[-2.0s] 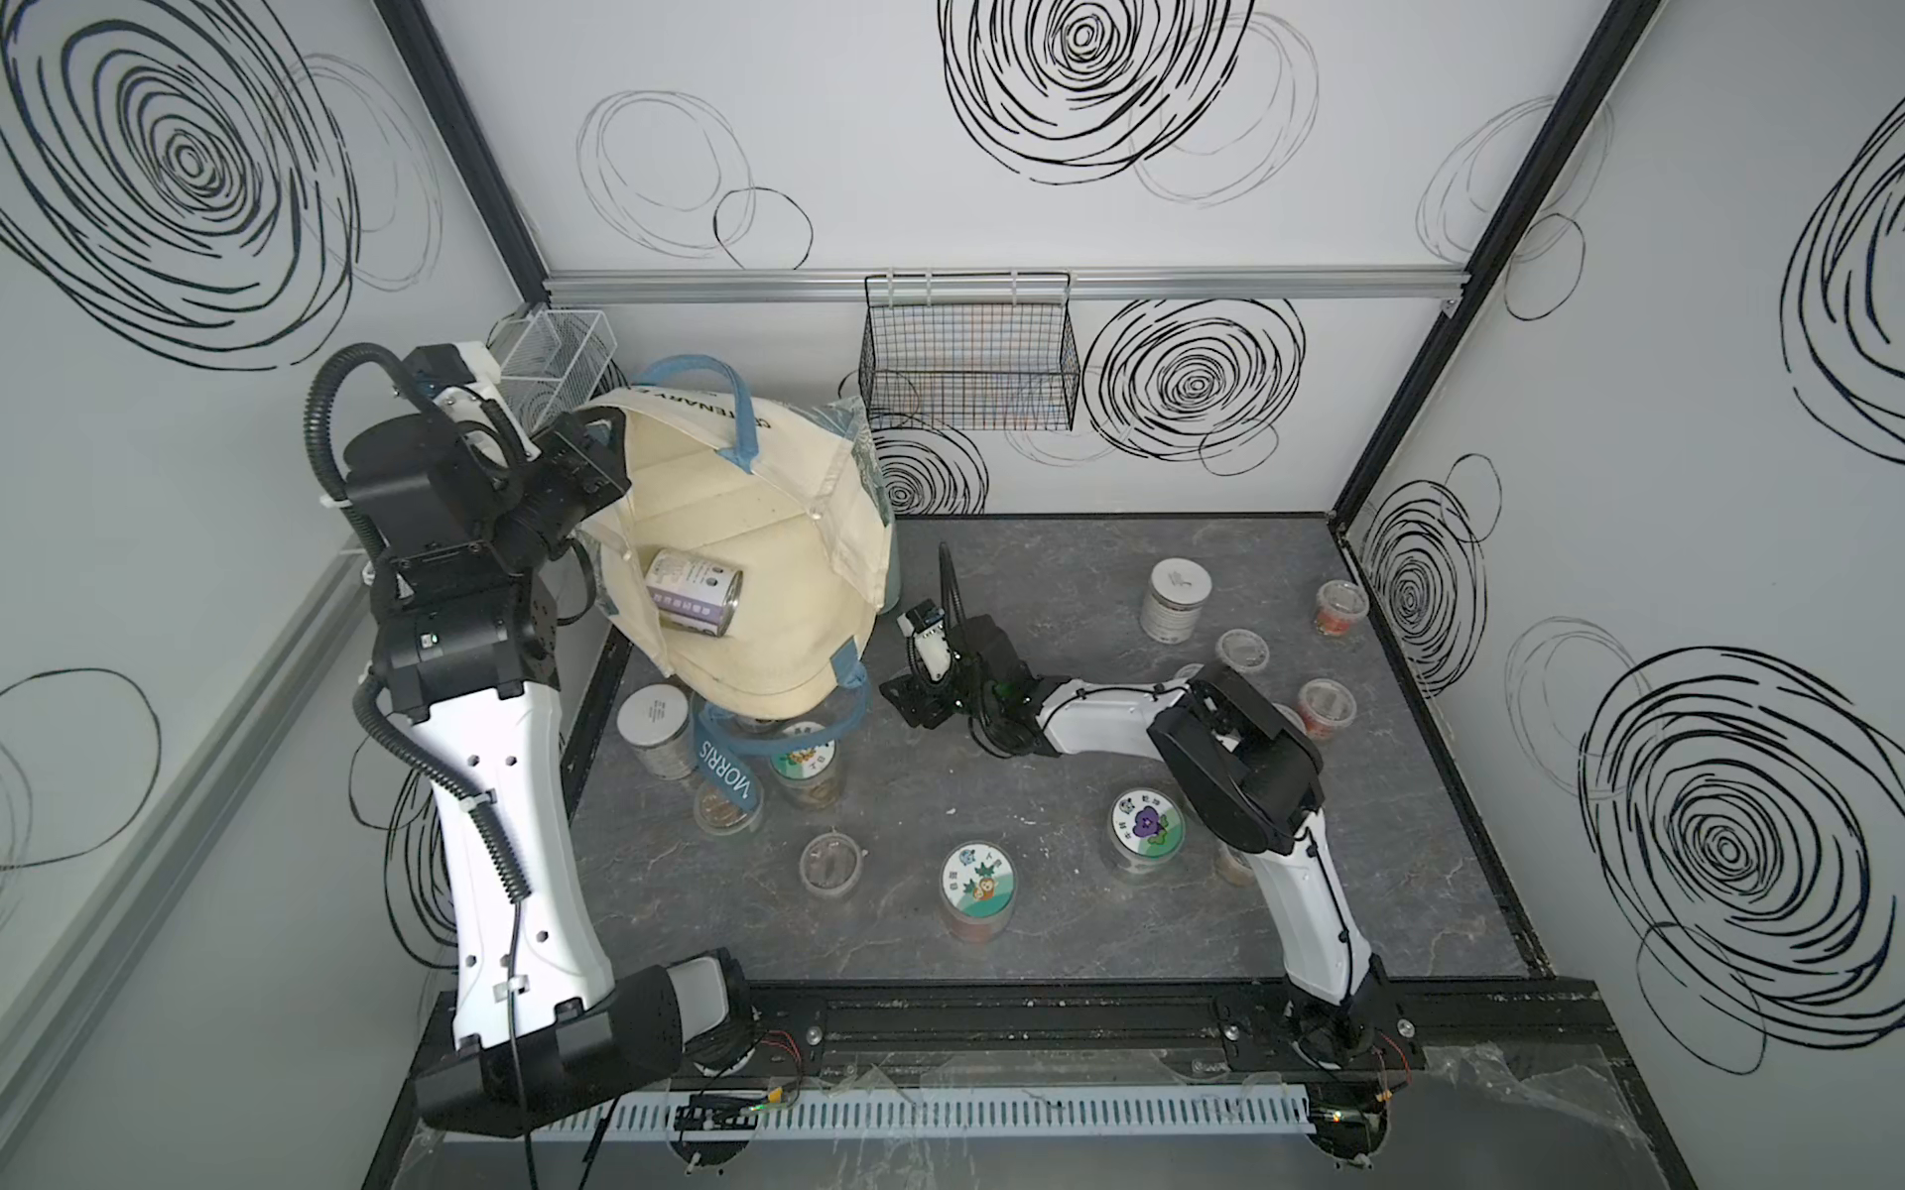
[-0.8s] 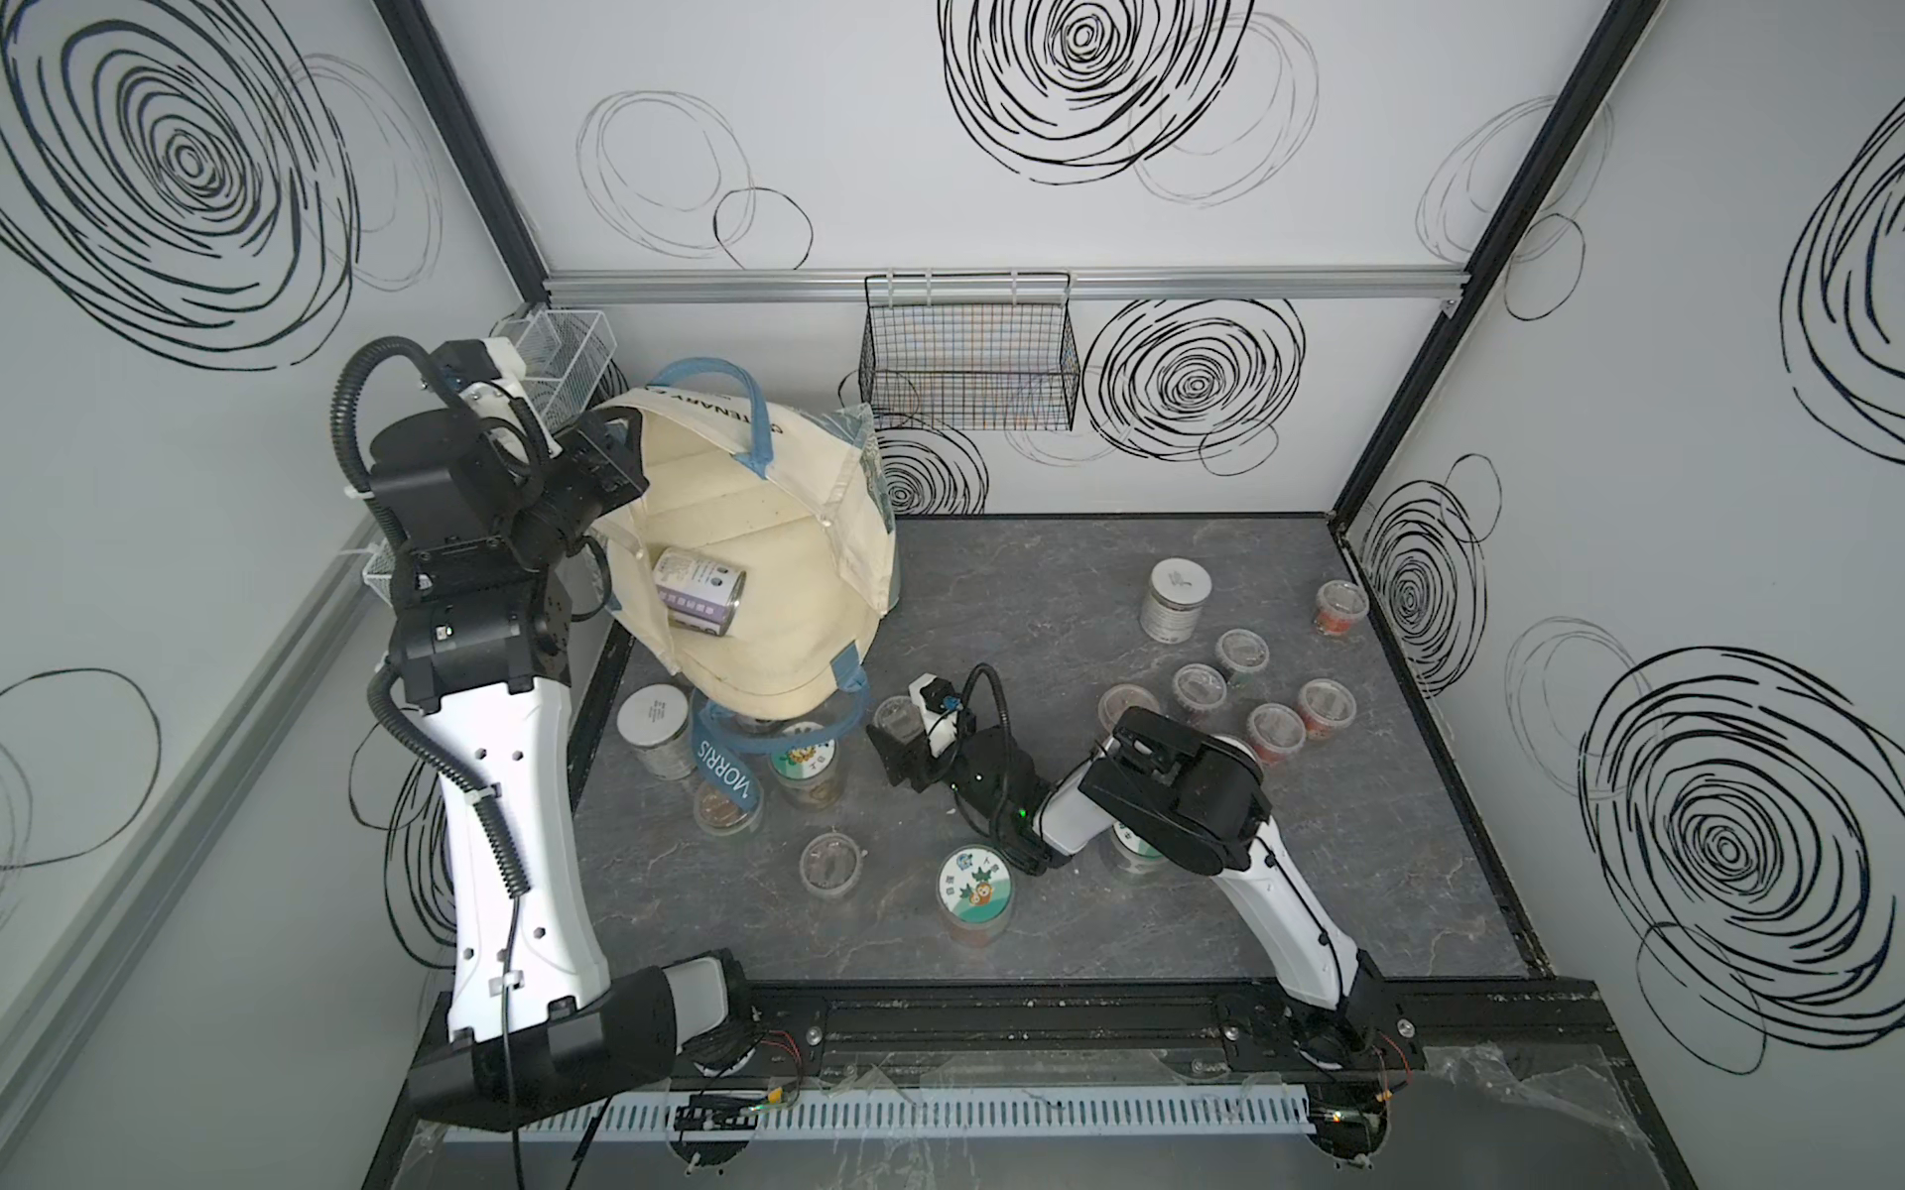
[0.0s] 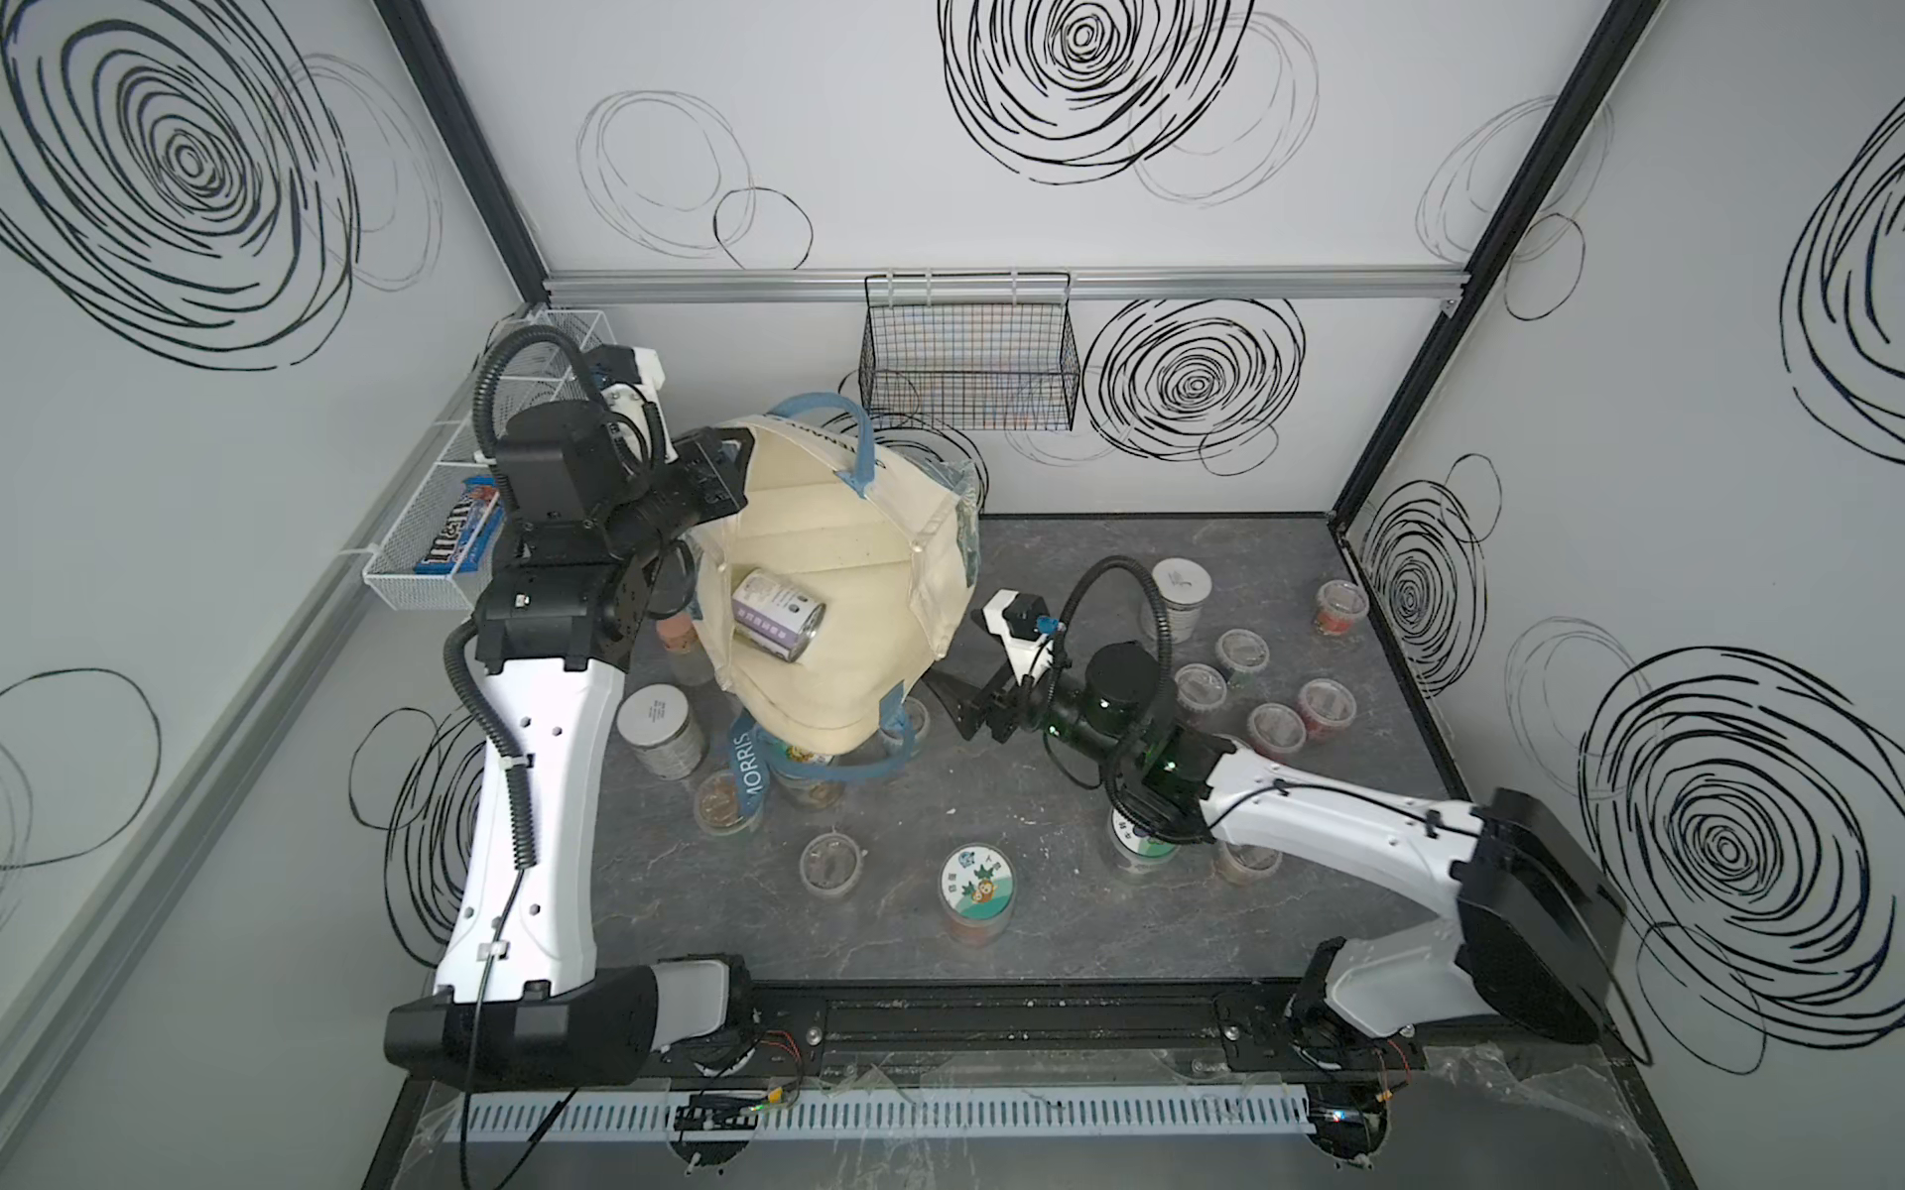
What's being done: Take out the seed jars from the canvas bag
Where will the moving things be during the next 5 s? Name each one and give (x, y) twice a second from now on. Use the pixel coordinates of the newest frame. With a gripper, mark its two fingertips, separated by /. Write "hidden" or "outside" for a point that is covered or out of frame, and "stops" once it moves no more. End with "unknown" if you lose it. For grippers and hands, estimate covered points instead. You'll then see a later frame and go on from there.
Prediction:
cream canvas bag with blue handles: (833, 583) (903, 595) (925, 595) (923, 595) (923, 592) (933, 587) (873, 558) (854, 548) (844, 546) (842, 550) (883, 545)
seed jar with purple label: (777, 613) (851, 625) (894, 622) (914, 627) (927, 628) (947, 630) (1063, 654) (1071, 711) (1064, 765) (1060, 787) (1055, 786)
robot's left gripper: (747, 441)/(752, 440) (837, 454)/(842, 454) (884, 457)/(889, 457) (913, 464)/(919, 465) (920, 461)/(925, 461) (902, 453)/(908, 454) (792, 423)/(799, 422) (752, 417)/(758, 416) (732, 408)/(738, 407) (745, 413)/(750, 412) (767, 415)/(772, 414)
robot's right gripper: (920, 673)/(970, 617) (882, 714)/(912, 643) (884, 646)/(936, 606) (883, 655)/(939, 612) (893, 667)/(942, 623) (910, 663)/(949, 628) (1028, 679)/(1062, 654) (1045, 711)/(1085, 725) (1029, 783)/(1081, 815) (1028, 795)/(1084, 819) (1016, 780)/(1085, 809)

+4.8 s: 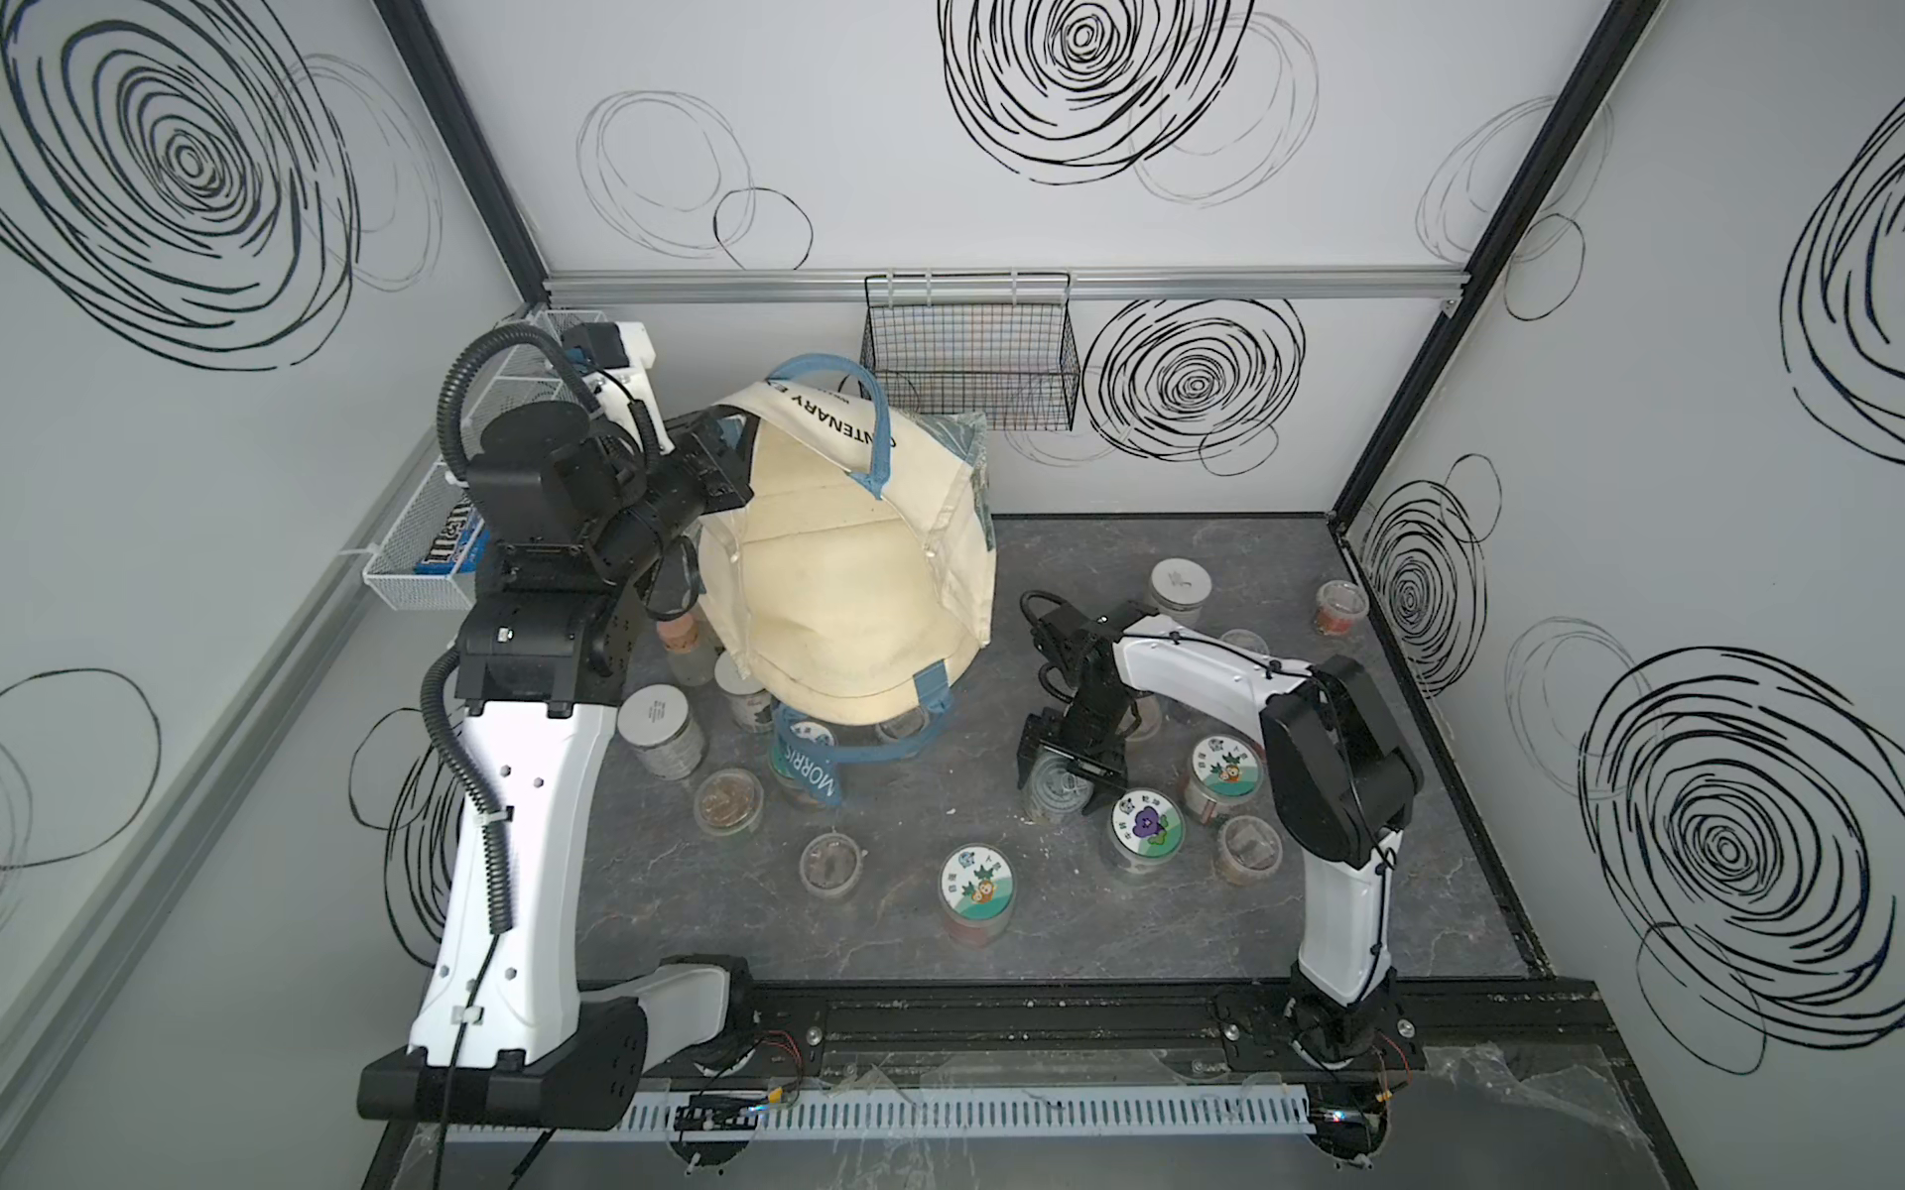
cream canvas bag with blue handles: (845, 553) (926, 536) (1035, 559) (965, 619) (992, 615) (998, 598) (1003, 580) stops
robot's left gripper: (752, 416)/(757, 414) (805, 412)/(810, 412) (924, 429)/(929, 429) (952, 488)/(957, 486) (961, 482)/(968, 480) (920, 463)/(987, 454) (816, 591)/(890, 584) (754, 689)/(828, 674) (724, 710)/(800, 696) (732, 712)/(806, 701) (733, 688)/(806, 679)
robot's right gripper: (1021, 788)/(1084, 814) (1021, 734)/(1094, 762) (1179, 686)/(1249, 729) (1180, 684)/(1249, 722) (1196, 669)/(1266, 697) (1238, 635)/(1303, 660) (1276, 625)/(1348, 645) (1312, 683)/(1391, 707) (1310, 706)/(1386, 737) (1276, 716)/(1349, 743) (1246, 679)/(1321, 692)

